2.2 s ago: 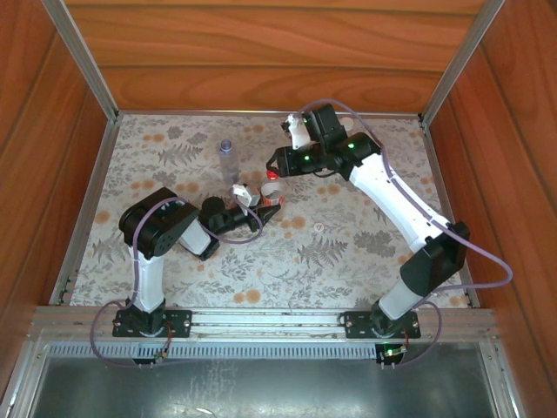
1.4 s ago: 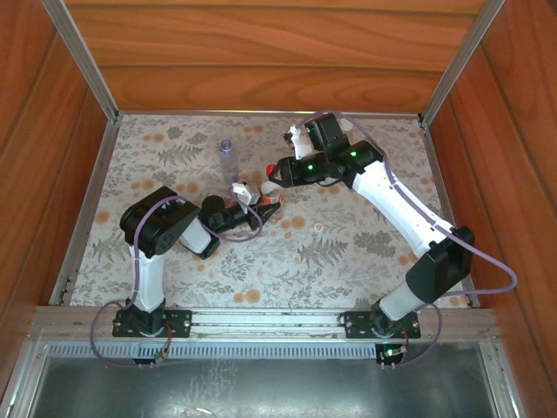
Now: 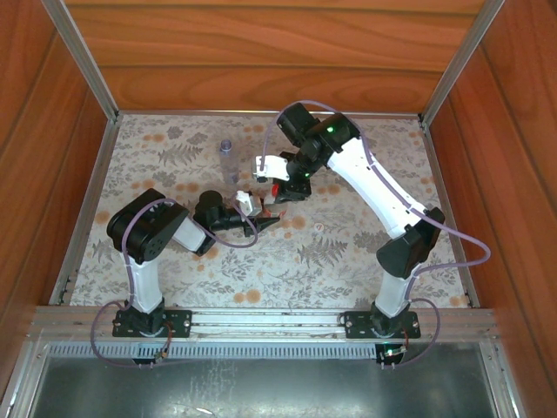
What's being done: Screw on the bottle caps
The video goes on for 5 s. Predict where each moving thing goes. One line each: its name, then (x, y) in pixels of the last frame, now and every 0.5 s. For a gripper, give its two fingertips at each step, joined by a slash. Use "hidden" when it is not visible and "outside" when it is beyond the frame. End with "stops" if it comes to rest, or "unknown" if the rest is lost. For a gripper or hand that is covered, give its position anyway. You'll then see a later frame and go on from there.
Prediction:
red bottle cap: (277, 190) (278, 190) (277, 188) hidden hidden hidden (273, 178) (276, 189) stops
robot's left gripper: (276, 205)/(279, 219) (276, 205)/(279, 220) (275, 202)/(279, 216) (273, 196)/(278, 209) (273, 196)/(279, 207) (272, 195)/(278, 207) (272, 198)/(278, 210) (279, 212)/(280, 225) stops
robot's right gripper: (278, 202)/(276, 185) (278, 198)/(277, 188) (277, 195)/(277, 186) (274, 187)/(279, 180) (275, 182)/(284, 180) (271, 185)/(293, 178) (278, 189)/(293, 167) (277, 196)/(278, 176) (279, 201)/(279, 185) stops

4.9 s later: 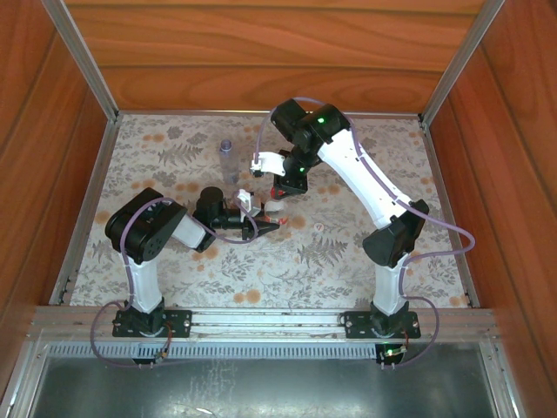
red bottle cap: (276, 192) hidden hidden (275, 184) hidden (271, 197) (271, 201) (271, 202) (272, 204) hidden hidden
robot's left gripper: (278, 213)/(279, 226) (276, 206)/(279, 218) (276, 204)/(280, 216) (275, 202)/(279, 214) (273, 206)/(277, 219) (265, 209)/(269, 222) (264, 209)/(268, 223) (265, 209)/(268, 223) (265, 210)/(268, 223) (265, 210)/(269, 223) (265, 206)/(269, 218)
robot's right gripper: (277, 198)/(277, 189) (275, 193)/(278, 184) (272, 187)/(282, 184) (265, 190)/(289, 183) (281, 205)/(293, 186) (281, 207)/(283, 187) (272, 209)/(273, 191) (272, 210)/(273, 199) (273, 212)/(274, 200) (273, 210)/(273, 200) (268, 200)/(275, 193)

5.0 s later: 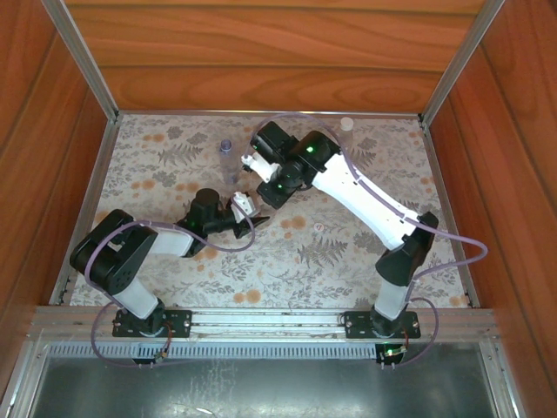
red bottle cap: hidden hidden (322, 280) (327, 291) (332, 301) (332, 301) (331, 302) (325, 293) (311, 270) hidden hidden
robot's left gripper: (265, 206)/(269, 218) (266, 203)/(271, 215) (270, 207)/(274, 218) (270, 206)/(274, 217) (270, 206)/(274, 217) (268, 210)/(272, 221) (268, 210)/(272, 222) (268, 210)/(272, 222) (266, 212)/(270, 224) (264, 211)/(270, 228) (258, 209)/(268, 231)
robot's right gripper: (268, 200)/(275, 193) (269, 193)/(279, 189) (269, 195)/(290, 182) (297, 189)/(318, 182) (326, 256)/(348, 253) (326, 294)/(344, 294) (325, 301)/(337, 301) (320, 295)/(329, 295) (302, 266)/(313, 264) (299, 260)/(317, 257) (298, 265)/(320, 259)

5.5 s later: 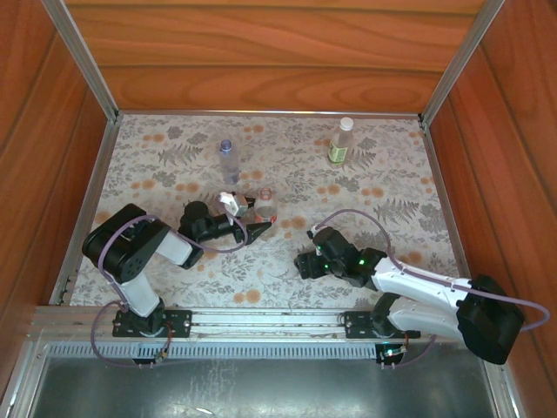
robot's left gripper: (261, 202)/(271, 224) (266, 205)/(273, 221) (268, 207)/(274, 222) (269, 207)/(274, 222) (269, 207)/(274, 222) (271, 207)/(277, 223) stops
robot's right gripper: (296, 262)/(318, 256) (297, 267)/(314, 260) (302, 268)/(316, 263) (302, 265)/(312, 261) (303, 264)/(311, 261) (294, 236)/(302, 233) (284, 200)/(294, 196) (274, 193)/(282, 188) (270, 192)/(278, 187) stops

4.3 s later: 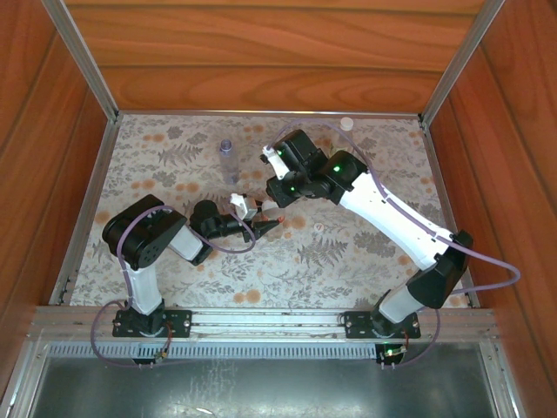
robot's right gripper: (269, 193)/(277, 187) (270, 194)/(279, 188) (269, 199)/(282, 191) (270, 195)/(287, 187) (274, 190)/(284, 186) (273, 189)/(280, 187) (276, 186)/(281, 185) (276, 185)/(284, 183) (276, 184)/(285, 184) (281, 183)/(284, 183) (280, 183)/(289, 184)

